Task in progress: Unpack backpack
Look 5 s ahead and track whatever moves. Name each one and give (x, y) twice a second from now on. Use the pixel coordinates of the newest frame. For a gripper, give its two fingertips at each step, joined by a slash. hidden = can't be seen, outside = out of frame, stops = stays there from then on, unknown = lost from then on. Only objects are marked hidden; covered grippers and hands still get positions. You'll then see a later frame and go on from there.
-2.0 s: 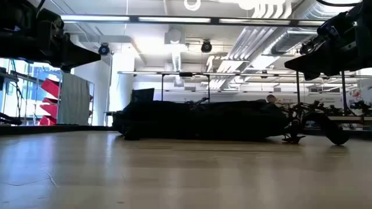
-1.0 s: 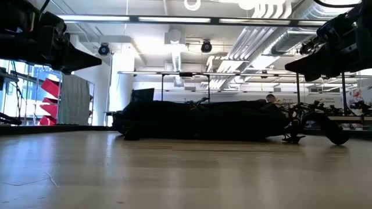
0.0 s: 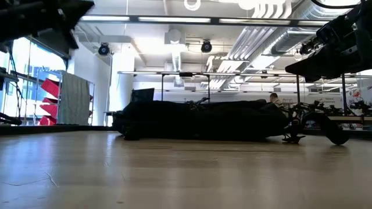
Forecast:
black backpack: (202, 120) (202, 120) (202, 120) (202, 118) (202, 104) (206, 69) (197, 64) (188, 68) (173, 72) (170, 76) (179, 81)
left gripper: (94, 5)/(94, 2) (125, 39)/(126, 38) (134, 96)/(141, 93) (137, 116)/(145, 114) (147, 71)/(153, 70) (154, 17)/(162, 16) outside (139, 13)/(145, 12) (134, 14)/(140, 12) (139, 19)/(146, 17) (152, 27)/(160, 25)
right gripper: (286, 71)/(285, 68) (286, 71)/(285, 68) (286, 71)/(285, 68) (286, 71)/(285, 68) (287, 70)/(286, 67) (288, 65)/(287, 61) (280, 45)/(279, 41) outside outside outside outside

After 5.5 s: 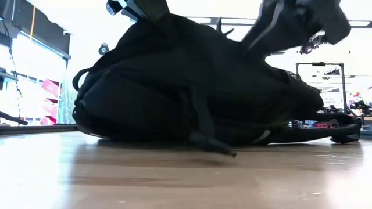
black backpack: (187, 85) (142, 74) (142, 71) (134, 79) (143, 100) (156, 113) stops
left gripper: (166, 35)/(174, 32) outside outside outside (166, 65)/(173, 62) (154, 101)/(160, 97) (157, 99)/(163, 95) (159, 97)/(165, 93) (160, 94)/(167, 89) stops
right gripper: (241, 58)/(236, 51) (233, 70)/(228, 64) (247, 58)/(243, 52) (250, 64)/(247, 59) (259, 70)/(252, 64) (266, 80)/(258, 75) (248, 95)/(245, 92) (242, 90)/(239, 87) (239, 69)/(236, 64) (242, 74)/(238, 70) (244, 78)/(241, 75)

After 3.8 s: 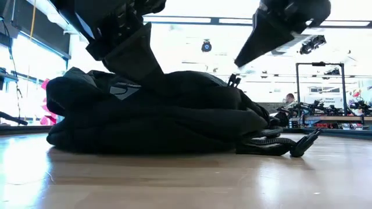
black backpack: (158, 111) (158, 111) (157, 111) (157, 111) (153, 107) (145, 101) (137, 96) (132, 99) (185, 101) (196, 110) (169, 115)
left gripper: (160, 94)/(167, 89) (160, 94)/(166, 89) (160, 94)/(166, 89) (159, 94)/(166, 89) (171, 75)/(177, 71) (191, 41)/(198, 37) (212, 6)/(220, 3) (194, 8)/(202, 5) (253, 27)/(262, 23) (253, 61)/(261, 57) (205, 82)/(212, 80)
right gripper: (238, 67)/(235, 62) (241, 72)/(237, 68) (243, 76)/(240, 73) (246, 81)/(242, 78) (245, 55)/(240, 51) (254, 41)/(250, 37) (264, 27)/(259, 23) (267, 29)/(263, 24) (291, 24)/(286, 19) (284, 43)/(280, 38) (286, 67)/(282, 62)

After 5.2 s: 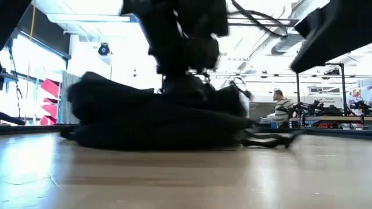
black backpack: (158, 115) (148, 106) (139, 97) (132, 90) (139, 92) (142, 93) (150, 93) (157, 106) (161, 105) (149, 97) (137, 88)
left gripper: (186, 86)/(194, 84) (186, 73)/(194, 70) (186, 60)/(194, 57) (186, 49)/(195, 46) outside outside (231, 70)/(239, 67) (199, 81)/(206, 79) (191, 81)/(198, 78) outside outside
right gripper: (296, 73)/(291, 67) (281, 75)/(276, 70) (265, 77)/(261, 72) (254, 79)/(250, 74) (259, 81)/(255, 76) (262, 81)/(257, 77) (263, 83)/(259, 79) (259, 87)/(256, 82) (263, 84)/(260, 78) (278, 70)/(273, 64) (292, 56)/(287, 50)

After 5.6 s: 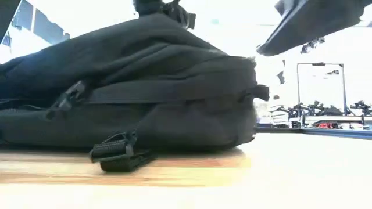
black backpack: (125, 90) (113, 96) (115, 95) (116, 93) (115, 91) (114, 89) (113, 92) (104, 94) (99, 86) (106, 87) (108, 88)
left gripper: (157, 55)/(164, 53) (145, 70)/(154, 68) (181, 55)/(206, 53) (193, 54)/(221, 51) (190, 63)/(212, 60) (187, 71)/(202, 68) (179, 82)/(196, 79) (173, 87)/(190, 84) (164, 73)/(182, 70) (165, 60)/(189, 57) (182, 53)/(220, 52)
right gripper: (263, 56)/(257, 51) (267, 74)/(264, 69) (269, 75)/(265, 69) (272, 80)/(268, 74) (276, 90)/(272, 82) (280, 99)/(275, 90) (276, 99)/(271, 91) (259, 86)/(253, 80) (249, 67)/(243, 61) (257, 65)/(252, 60) (260, 68)/(256, 62)

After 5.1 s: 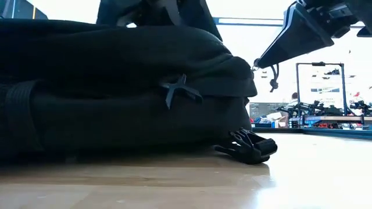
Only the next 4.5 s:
black backpack: (108, 89) (112, 99) (110, 96) (112, 97) (117, 101) (120, 104) (116, 98) (116, 96) (116, 101) (116, 109)
left gripper: (186, 52)/(227, 51) (193, 63)/(231, 59) (184, 64)/(209, 59) (186, 59)/(220, 55) (198, 56)/(244, 53) (200, 62)/(234, 57) (199, 58)/(222, 52) (208, 50)/(233, 45) (218, 55)/(248, 51) (227, 70)/(265, 67)
right gripper: (260, 68)/(256, 62) (263, 73)/(259, 67) (267, 75)/(262, 69) (270, 76)/(265, 70) (272, 76)/(267, 70) (271, 77)/(266, 70) (269, 78)/(265, 71) (270, 79)/(265, 72) stops

